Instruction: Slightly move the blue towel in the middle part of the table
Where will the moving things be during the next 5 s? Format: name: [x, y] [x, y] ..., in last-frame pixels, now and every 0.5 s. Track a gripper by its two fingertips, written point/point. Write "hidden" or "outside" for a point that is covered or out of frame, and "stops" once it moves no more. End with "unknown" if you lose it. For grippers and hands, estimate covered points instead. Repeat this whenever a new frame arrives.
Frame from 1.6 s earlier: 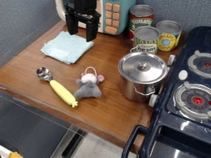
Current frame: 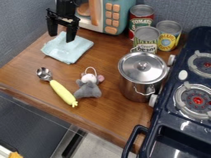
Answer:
light blue towel: [67, 47] [68, 50] [69, 52] [70, 55] [69, 61] [68, 65] [70, 57] [75, 52] [80, 46] [75, 58] [72, 65]
grey plush mouse: [89, 86] [89, 86] [89, 86] [89, 86] [90, 86] [90, 87] [90, 87] [90, 87] [90, 87] [92, 89] [93, 90]
black robot gripper: [53, 35]/[70, 42] [55, 42]/[71, 48] [57, 48]/[73, 55] [58, 55]/[75, 61] [57, 61]/[73, 67] [55, 64]/[72, 70] [59, 57]/[75, 63] [65, 52]/[80, 58] [70, 47]/[86, 52] [64, 58]/[81, 64] [61, 63]/[78, 68]

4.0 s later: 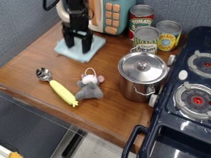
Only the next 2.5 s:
light blue towel: [80, 46] [75, 58] [72, 65] [72, 62] [73, 59] [75, 57]
grey plush mouse: [90, 87] [92, 89] stops
black robot gripper: [70, 47]/[86, 52] [64, 58]/[81, 64] [61, 63]/[78, 68] [62, 56]/[78, 62] [62, 48]/[78, 54] [61, 41]/[78, 47]

